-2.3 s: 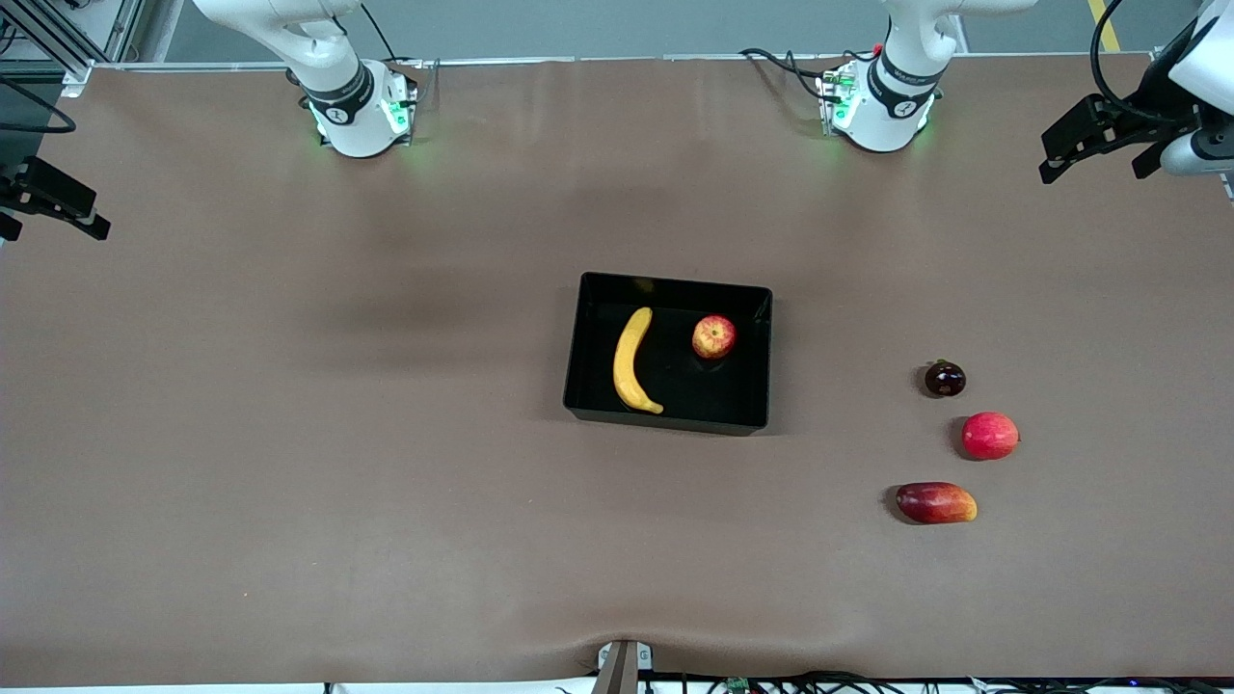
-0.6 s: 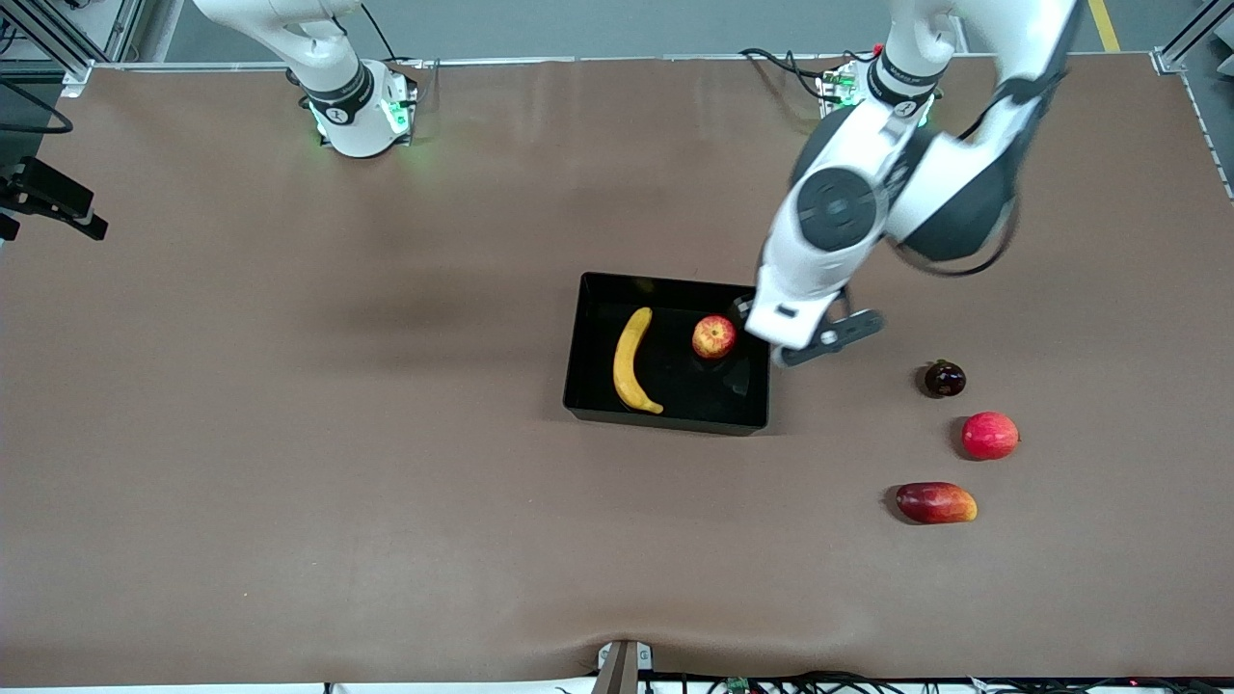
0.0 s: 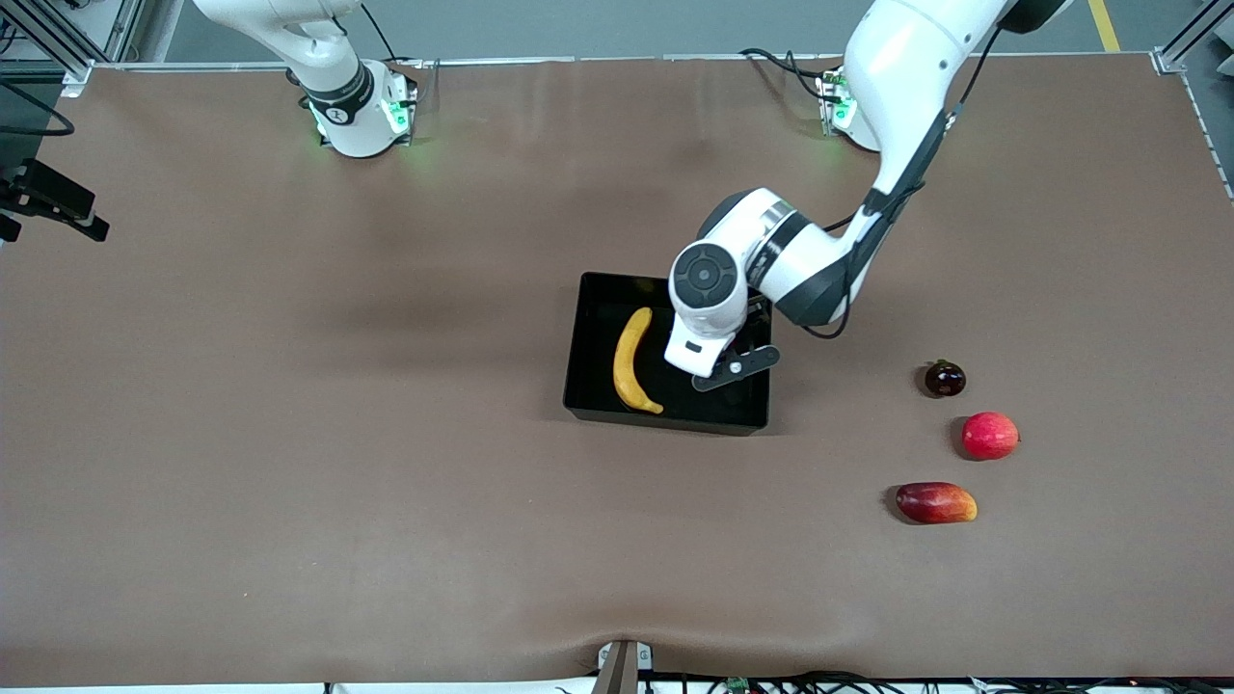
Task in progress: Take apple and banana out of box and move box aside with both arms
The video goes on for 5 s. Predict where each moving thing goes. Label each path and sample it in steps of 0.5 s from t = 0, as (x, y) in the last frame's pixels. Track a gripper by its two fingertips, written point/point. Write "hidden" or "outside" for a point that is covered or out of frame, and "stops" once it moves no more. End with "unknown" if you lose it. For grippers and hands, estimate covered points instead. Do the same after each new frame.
red-yellow apple: hidden (713, 337) (713, 337) (722, 337) hidden (922, 409) (921, 422) (920, 436) stops
robot's left gripper: (694, 345)/(744, 325) (688, 345)/(736, 326) (693, 343)/(734, 325) (691, 350)/(731, 332) (786, 356)/(836, 335) (907, 408)/(954, 389) (904, 441)/(946, 423) (903, 449)/(943, 432) (903, 450)/(943, 432) (905, 440)/(945, 422) (906, 439)/(952, 421)

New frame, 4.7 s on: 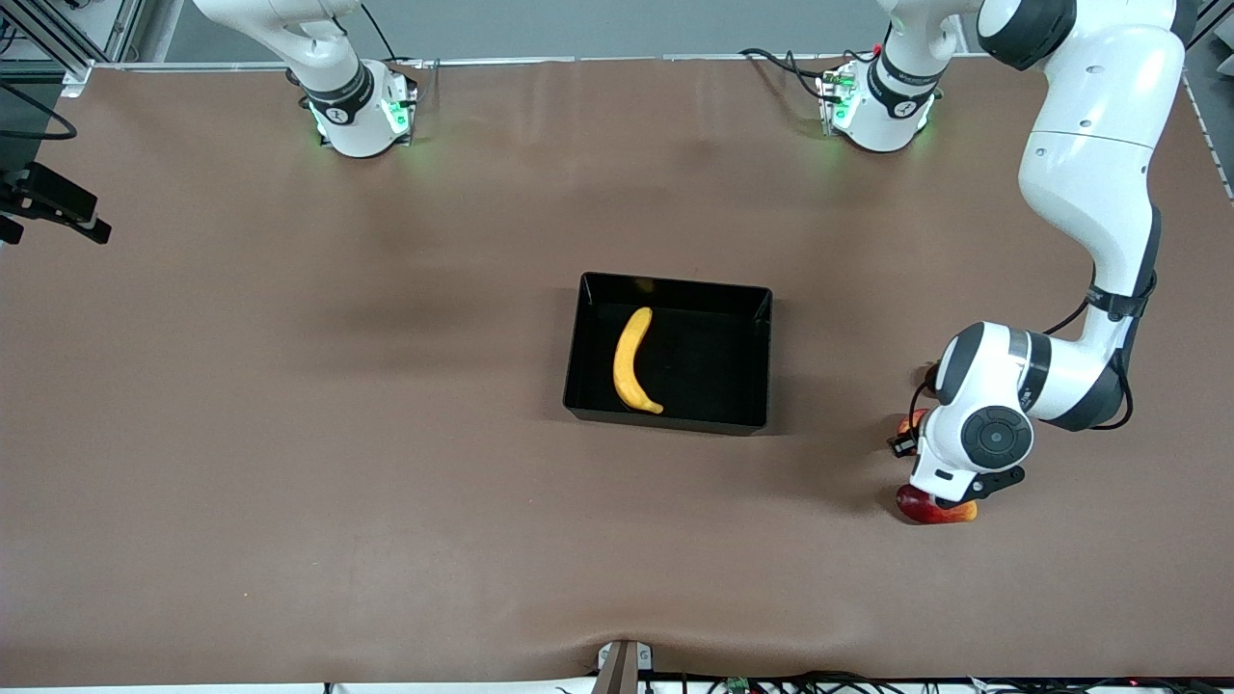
yellow banana: (632, 360) (632, 360) (632, 360) (632, 360) (632, 360) (632, 360) (638, 358) (643, 356) (686, 367) (785, 393) (852, 416)
robot's left gripper: (905, 439)/(945, 422) (904, 440)/(955, 420) (884, 438)/(939, 418) (760, 384)/(817, 375) (648, 373)/(702, 375) (615, 368)/(664, 373) (621, 369)/(646, 372) (623, 363)/(643, 366) (641, 360)/(665, 362) (763, 393)/(789, 398) (845, 410)/(868, 416)
robot's right gripper: (22, 236)/(104, 236) (22, 236)/(104, 236) (24, 238)/(105, 238) (24, 238)/(106, 238) (24, 238)/(106, 238) (23, 238)/(105, 238) (21, 238)/(103, 239) (35, 248)/(114, 249) (70, 265)/(145, 265) (216, 281)/(282, 268) (382, 314)/(444, 308)

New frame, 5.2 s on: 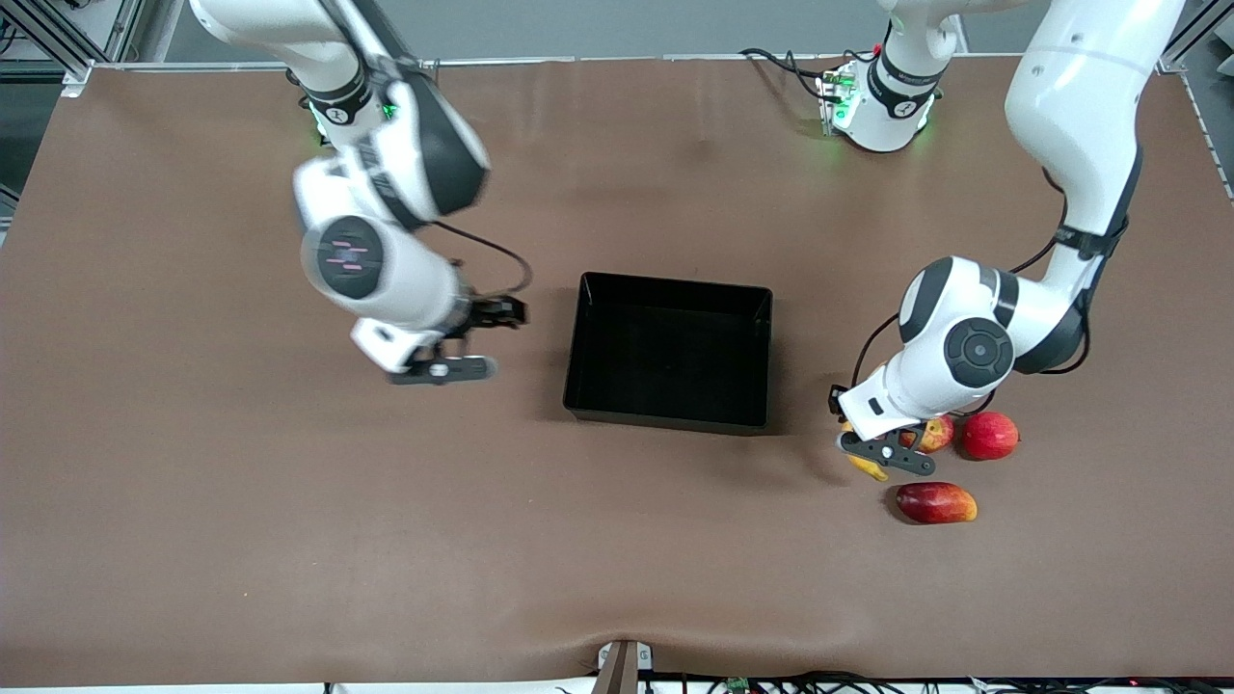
black box: (669, 353) (669, 353) (669, 353) (664, 345) (598, 351) (500, 369) (403, 386) (314, 376) (267, 360) stops
robot's left gripper: (842, 419)/(863, 426) (834, 424)/(853, 430) (834, 425)/(864, 433) (877, 403)/(937, 418) (991, 337)/(1073, 346) (1053, 265)/(1147, 269) (1057, 231)/(1154, 234) (1057, 218)/(1150, 219) (1039, 188)/(1130, 190) (1047, 185)/(1137, 185) (1040, 193)/(1128, 193)
robot's right gripper: (456, 328)/(515, 323) (531, 347)/(584, 339) (553, 354)/(589, 349) (571, 355)/(575, 354) (529, 362)/(533, 362) (404, 388)/(407, 388) (303, 401)/(306, 401) (192, 379)/(194, 379) (168, 361)/(171, 361) (169, 367)/(190, 366) (129, 413)/(183, 403)

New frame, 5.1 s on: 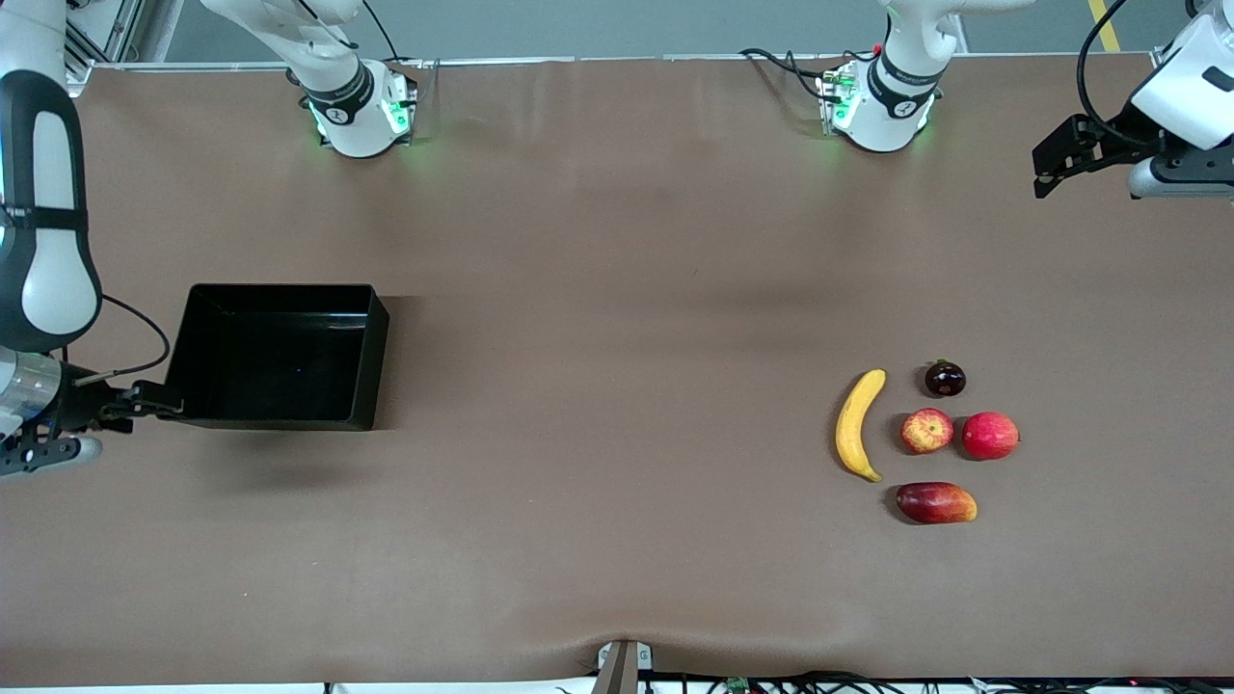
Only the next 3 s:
robot's right gripper: (129, 425)/(185, 412) (142, 420)/(206, 402) (92, 297)/(165, 282) (54, 204)/(132, 201) (28, 196)/(111, 197) (25, 205)/(109, 204) (20, 212)/(105, 208)

